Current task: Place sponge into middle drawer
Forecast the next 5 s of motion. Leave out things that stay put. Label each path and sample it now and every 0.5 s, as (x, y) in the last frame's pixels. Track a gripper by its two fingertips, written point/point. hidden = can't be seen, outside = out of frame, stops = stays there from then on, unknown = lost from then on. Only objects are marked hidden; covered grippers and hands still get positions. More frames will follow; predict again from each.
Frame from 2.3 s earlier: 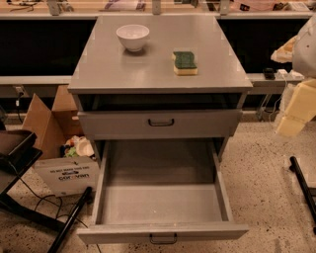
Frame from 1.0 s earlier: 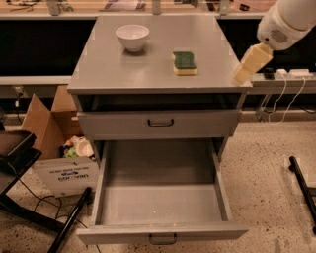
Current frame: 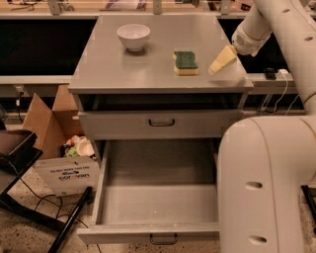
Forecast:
green and yellow sponge: (185, 63) (185, 63) (185, 63) (185, 63) (185, 63) (187, 62) (190, 60) (212, 67) (234, 73) (258, 76) (287, 73)
robot gripper: (211, 72)/(251, 54) (209, 67)/(250, 50) (192, 58)/(237, 47) (176, 55)/(225, 49) (165, 64)/(213, 62) (173, 67)/(211, 64) (180, 68)/(205, 61) (202, 73)/(226, 67) (224, 79)/(247, 72) (248, 83)/(270, 74) (278, 84)/(295, 70)

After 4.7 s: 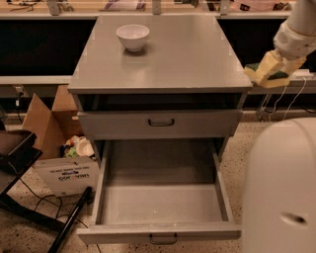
green and yellow sponge: (267, 75) (286, 75) (283, 81) (267, 104) (237, 145) (211, 177) (197, 186) (196, 187) (196, 195) (196, 205) (197, 209)
robot gripper: (258, 83)/(279, 73) (277, 86)/(293, 72) (274, 92)/(288, 76) (259, 115)/(271, 98) (231, 155)/(241, 140) (207, 185)/(216, 171) (193, 192)/(202, 178) (192, 193)/(201, 180) (190, 193)/(200, 179) (188, 193)/(200, 176) (181, 193)/(194, 174)

